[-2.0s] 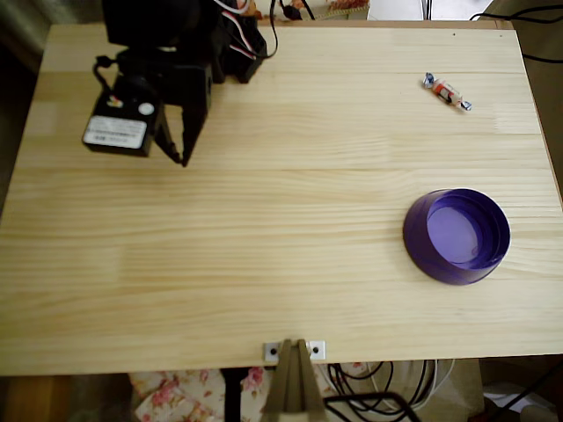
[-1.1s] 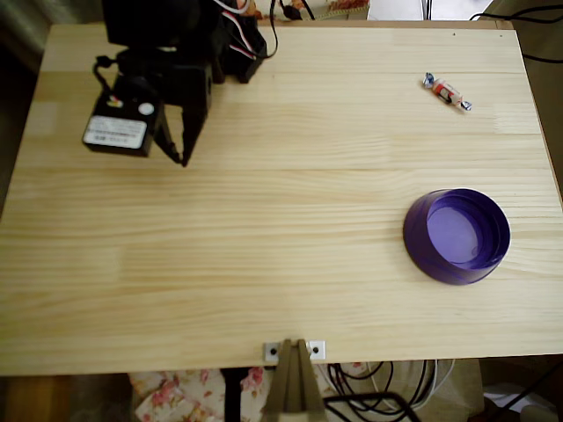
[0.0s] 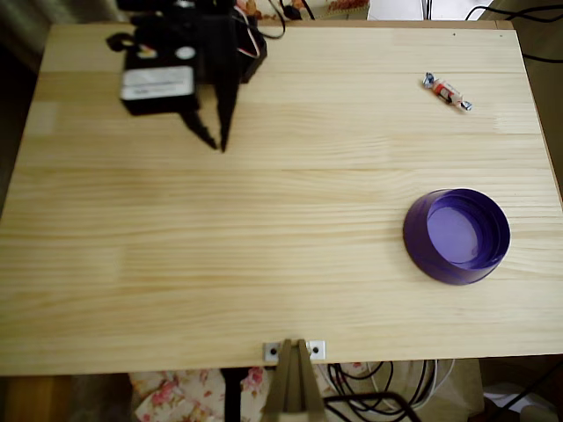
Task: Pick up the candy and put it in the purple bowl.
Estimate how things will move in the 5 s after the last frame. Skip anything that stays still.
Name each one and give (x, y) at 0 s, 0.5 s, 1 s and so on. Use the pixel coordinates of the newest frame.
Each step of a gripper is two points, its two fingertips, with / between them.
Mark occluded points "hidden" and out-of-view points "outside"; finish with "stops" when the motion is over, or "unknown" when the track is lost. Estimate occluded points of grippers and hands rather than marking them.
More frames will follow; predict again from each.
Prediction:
gripper: (221, 151)/(221, 151) (350, 105)/(350, 105) (451, 43)/(451, 43) (446, 32)/(446, 32) (440, 39)/(440, 39) (448, 55)/(447, 56) (444, 64)/(443, 65) (436, 74)/(426, 81) (451, 66)/(432, 80) (457, 73)/(438, 86) (455, 84)/(437, 97)

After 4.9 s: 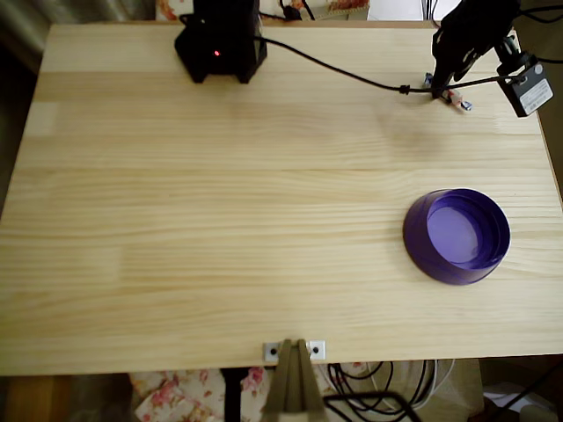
wrapped candy: (448, 91) (450, 90) (452, 88) (459, 97) (483, 111) (537, 148) (518, 187) (493, 212) (463, 228) (457, 231) (459, 232)
gripper: (453, 84)/(435, 96) (456, 89)/(442, 98) (453, 91)/(446, 96) (463, 98)/(456, 103) (490, 113)/(480, 119) (545, 149)/(536, 157) (519, 198)/(509, 205) (489, 216)/(479, 222) (467, 225)/(456, 231) (468, 210)/(454, 217) (498, 142)/(498, 142)

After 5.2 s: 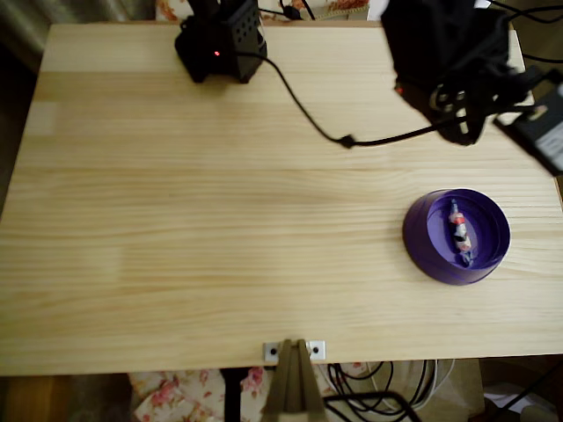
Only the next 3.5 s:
gripper: (466, 146)/(466, 146) (361, 184)/(361, 184) (311, 198)/(311, 198) (261, 190)/(261, 190) (226, 165)/(226, 165) stops

